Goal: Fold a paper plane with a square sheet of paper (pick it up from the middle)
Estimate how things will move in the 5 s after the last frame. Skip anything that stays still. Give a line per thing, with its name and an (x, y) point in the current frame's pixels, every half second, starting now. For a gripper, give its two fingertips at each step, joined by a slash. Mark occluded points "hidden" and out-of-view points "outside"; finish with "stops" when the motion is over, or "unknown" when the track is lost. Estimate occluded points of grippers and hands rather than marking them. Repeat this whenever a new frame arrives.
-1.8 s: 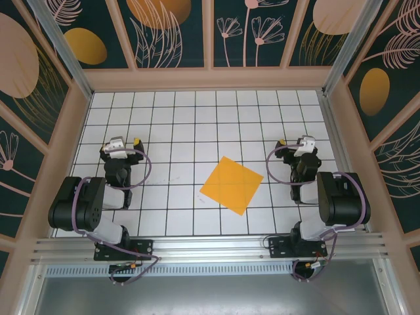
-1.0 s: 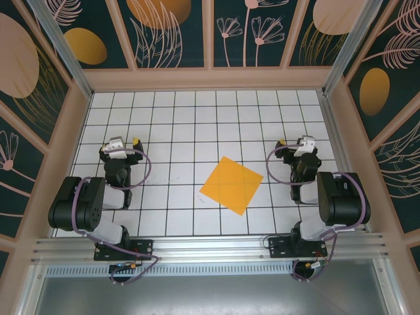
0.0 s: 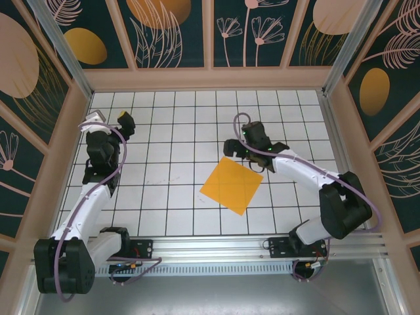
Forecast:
orange square paper sheet: (232, 185) (231, 184) (233, 179) (246, 167) (245, 166) (241, 164) (236, 162) stops
robot's left gripper: (101, 124)/(123, 113) (108, 128)/(129, 119) (110, 130)/(131, 121) (112, 130)/(133, 121) (116, 131)/(136, 122) (116, 131)/(137, 122) stops
robot's right gripper: (229, 147)/(250, 149) (212, 165)/(232, 165) (213, 157)/(232, 159) (240, 137)/(258, 144) (231, 163)/(245, 161) (229, 170)/(244, 166) (216, 157)/(235, 154) (223, 144)/(244, 147) (220, 153)/(241, 154) (222, 155)/(242, 156) (223, 155)/(242, 156)

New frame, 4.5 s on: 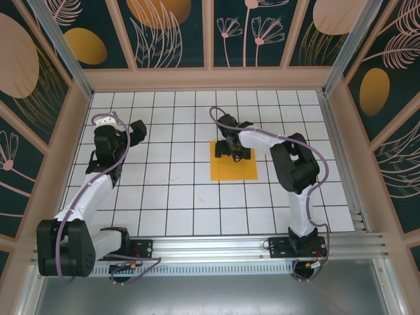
orange square paper sheet: (234, 160) (234, 160) (234, 160) (234, 159) (234, 160) (234, 161) (234, 160) (224, 151) (215, 150) (210, 152) (214, 155)
robot's left gripper: (119, 131)/(139, 123) (120, 131)/(140, 123) (120, 131)/(140, 123) (120, 131)/(140, 123) (120, 131)/(140, 123) (120, 131)/(140, 124) (120, 132)/(141, 124) (129, 134)/(147, 125) (160, 144)/(169, 137) (183, 146)/(189, 142) (201, 146)/(204, 144)
robot's right gripper: (222, 155)/(242, 156) (223, 155)/(242, 156) (219, 156)/(241, 156) (221, 157)/(240, 157) (220, 156)/(241, 156) (223, 164)/(245, 164) (225, 166)/(243, 166) (219, 156)/(229, 158) (206, 148)/(212, 151) (212, 152)/(217, 155) (216, 157)/(220, 160)

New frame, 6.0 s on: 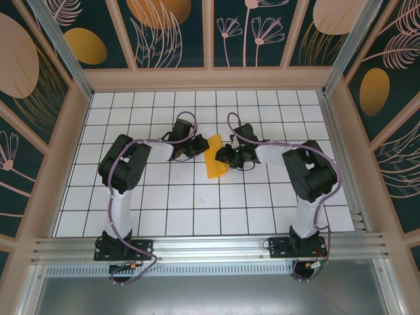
robot's left gripper: (207, 147)/(209, 147) (207, 148)/(208, 147) (208, 148)/(209, 147) (208, 147)/(209, 147) (205, 143)/(209, 141) (189, 142)/(197, 139) (173, 149)/(183, 143) (175, 146)/(184, 141) (179, 145)/(186, 140) (190, 147)/(196, 143) (207, 146)/(210, 145)
robot's right gripper: (217, 159)/(222, 162) (217, 155)/(229, 159) (218, 154)/(228, 156) (217, 156)/(225, 158) stops

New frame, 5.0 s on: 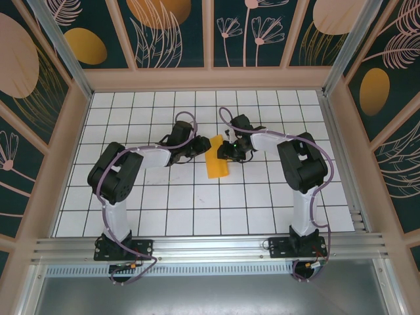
robot's left gripper: (206, 146)/(210, 145) (210, 153)/(211, 152) stops
robot's right gripper: (220, 158)/(226, 159) (220, 158)/(226, 159) (220, 158)/(225, 159) (225, 152)/(233, 154) (219, 149)/(220, 149) (218, 152)/(219, 152) (222, 157)/(222, 157) (222, 158)/(223, 159) (224, 164)/(225, 164) (227, 170)/(228, 171) (229, 175)/(230, 176)

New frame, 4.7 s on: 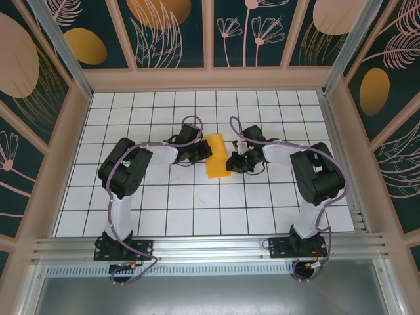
robot's right gripper: (227, 170)/(228, 170) (228, 173)/(229, 173) (221, 142)/(222, 143) (224, 142)/(225, 143) (224, 143)/(225, 144) (218, 140)/(219, 140) (220, 136)/(220, 137) (221, 135)/(222, 136) (223, 135)/(224, 135) (220, 150)/(221, 150) (225, 153)/(226, 153)

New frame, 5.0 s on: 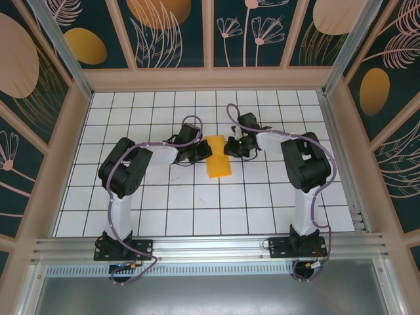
orange square paper sheet: (217, 156) (217, 156) (217, 156) (217, 156) (217, 156) (217, 157) (216, 160) (213, 163) stops
robot's left gripper: (210, 154)/(210, 154) (210, 155)/(210, 154) (210, 154)/(210, 154) (210, 154)/(210, 154) (210, 154)/(210, 154) (210, 154)/(210, 154) (205, 157)/(207, 157) (199, 160)/(202, 159) (196, 156)/(199, 154) (205, 167)/(207, 166) (207, 171)/(209, 170)
robot's right gripper: (225, 153)/(226, 153) (221, 159)/(222, 159) (223, 163)/(223, 163) (226, 172)/(227, 172) (227, 159)/(227, 159) (220, 144)/(221, 144) (226, 148)/(226, 149) (219, 153)/(221, 154) (213, 165)/(214, 165) stops

